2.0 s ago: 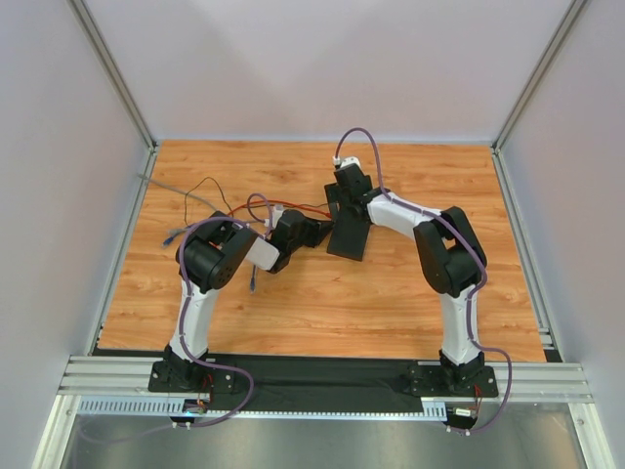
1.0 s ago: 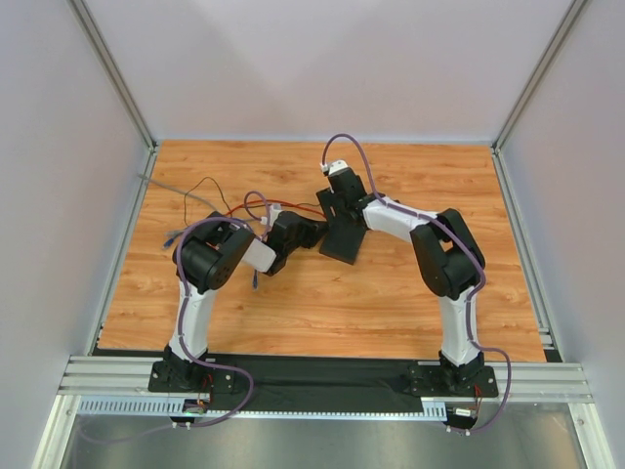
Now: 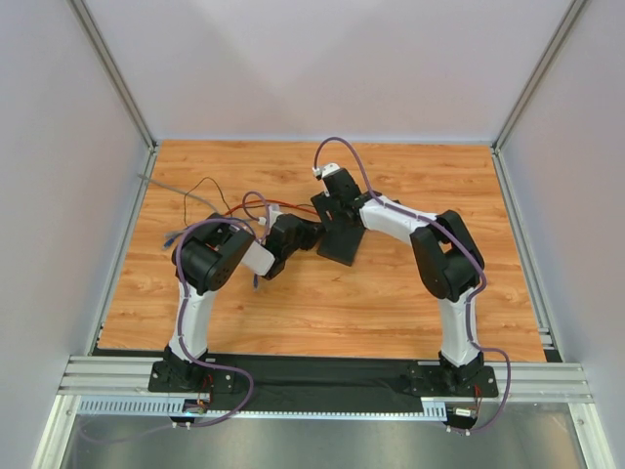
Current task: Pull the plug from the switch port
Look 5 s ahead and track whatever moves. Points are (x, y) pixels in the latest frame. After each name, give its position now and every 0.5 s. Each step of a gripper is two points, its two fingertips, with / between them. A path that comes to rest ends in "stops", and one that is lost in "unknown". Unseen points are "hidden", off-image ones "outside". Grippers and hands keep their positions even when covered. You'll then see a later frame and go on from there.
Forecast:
black network switch: (343, 238) (340, 239) (338, 240) (337, 240) (337, 240) (344, 245) (352, 250) (353, 251) (353, 251) (353, 250) (347, 242)
grey ethernet cable: (245, 225) (243, 225) (242, 225) (241, 225) (241, 225) (251, 222) (260, 218) (262, 218) (262, 218) (262, 218) (256, 219)
red ethernet cable: (262, 213) (260, 213) (259, 213) (259, 212) (259, 212) (265, 212) (273, 213) (274, 213) (274, 213) (274, 213) (268, 214)
blue ethernet cable: (224, 238) (225, 237) (225, 237) (226, 236) (226, 236) (234, 233) (242, 229) stops
robot's left gripper: (324, 225)/(325, 225) (321, 225)/(321, 225) (317, 225)/(317, 224) (318, 225)/(318, 225) (319, 225)/(319, 224) (320, 224)/(323, 220) (318, 220)/(323, 213) (319, 228)/(328, 219) (320, 234)/(330, 226) stops
robot's right gripper: (330, 221)/(352, 209) (328, 221)/(349, 210) (324, 221)/(346, 210) (325, 221)/(347, 211) (327, 221)/(349, 212) (330, 221)/(352, 212) (341, 228)/(363, 220) (352, 214)/(380, 212) (383, 248)/(407, 261) (375, 245)/(382, 250) (362, 213)/(371, 218)

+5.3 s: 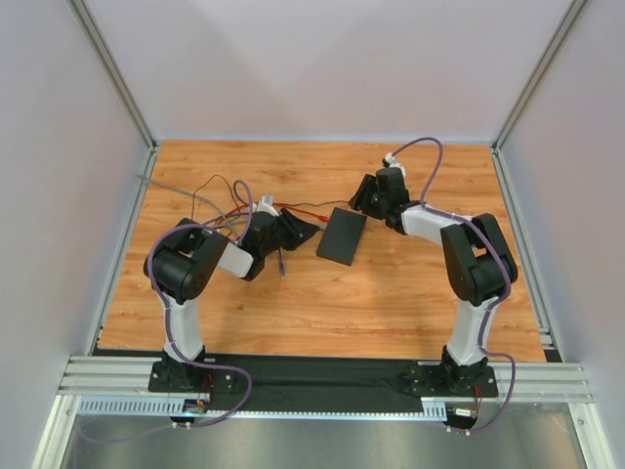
black network switch: (342, 235) (342, 235) (331, 229) stops
grey ethernet cable: (250, 220) (250, 220) (242, 221) (241, 221) (234, 225) stops
robot's left gripper: (314, 232)/(318, 227) (314, 237)/(319, 231) (311, 238)/(317, 232) (309, 232)/(315, 226) (307, 229)/(311, 221) (308, 225)/(311, 217) (311, 225)/(313, 218) (311, 224)/(312, 221) stops
robot's right gripper: (351, 201)/(364, 206) (354, 221)/(371, 227) (342, 208)/(353, 212) (347, 211)/(362, 215) (341, 213)/(356, 217) (340, 213)/(354, 216) (340, 213)/(354, 216) (340, 212)/(354, 215) (335, 207)/(356, 206) (325, 214)/(348, 209) (319, 218)/(339, 212)

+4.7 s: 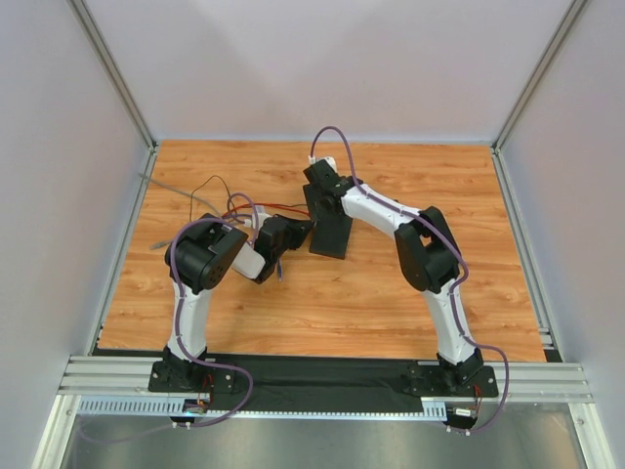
grey ethernet cable: (234, 225) (234, 225) (223, 228) (198, 229) (184, 227) stops
blue ethernet cable: (241, 232) (241, 232) (233, 235) (222, 238) (211, 239) stops
robot's left gripper: (311, 224)/(312, 223) (311, 225)/(312, 223) (298, 225)/(299, 224) (277, 217)/(277, 217) (250, 242)/(250, 242) (247, 245)/(256, 237) (264, 227)/(273, 220) (297, 222)/(306, 215) (307, 221)/(314, 215) (310, 225)/(317, 219) (312, 225)/(318, 217)
robot's right gripper: (320, 216)/(342, 210) (320, 219)/(338, 213) (320, 216)/(338, 209) (320, 215)/(338, 208) (320, 215)/(338, 207) (320, 214)/(338, 207) (325, 224)/(347, 218) (333, 217)/(359, 213) (333, 216)/(359, 213) (336, 217)/(355, 216) (337, 214)/(352, 213)

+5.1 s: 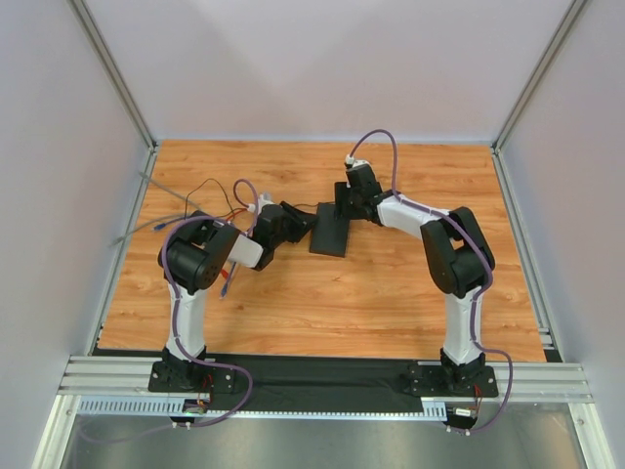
red ethernet cable: (255, 225) (254, 224) (254, 224) (253, 224) (252, 224) (252, 224) (250, 224) (246, 224) (236, 229) (221, 235) (205, 241)
robot's left gripper: (312, 224)/(316, 217) (308, 220)/(311, 214) (309, 218)/(312, 212) (310, 214)/(311, 213) (307, 215)/(307, 214) (304, 216)/(304, 215) (302, 216)/(303, 215) (301, 215)/(301, 214) (292, 219)/(292, 218) (265, 215)/(265, 215) (250, 225)/(251, 224)

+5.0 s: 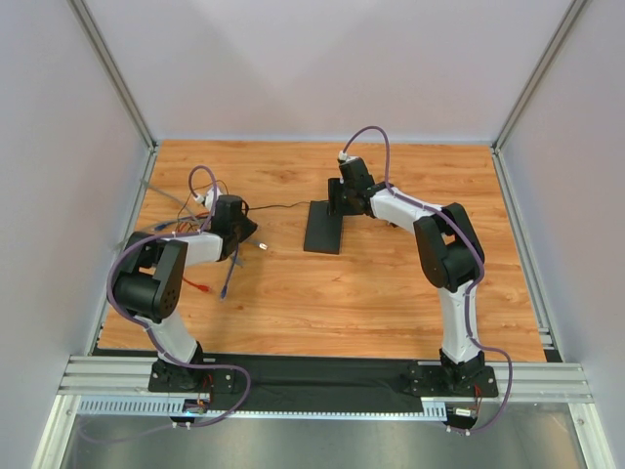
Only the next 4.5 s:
black network switch: (323, 227) (323, 227) (323, 227) (328, 231) (332, 247) stops
robot's left gripper: (249, 226)/(252, 224) (251, 226)/(259, 220) (284, 225)/(289, 223) (306, 235)/(309, 233) (310, 254)/(313, 253) (287, 245)/(298, 242) (264, 274)/(276, 272) (271, 298)/(279, 297) (279, 295)/(285, 296) (281, 299)/(280, 308)
robot's right gripper: (331, 211)/(345, 210) (330, 211)/(346, 210) (330, 211)/(348, 210) (331, 217)/(346, 217) (332, 237)/(348, 237) (332, 244)/(359, 243) (357, 273)/(390, 272) (377, 294)/(406, 303) (373, 297)/(399, 308) (369, 289)/(384, 294)

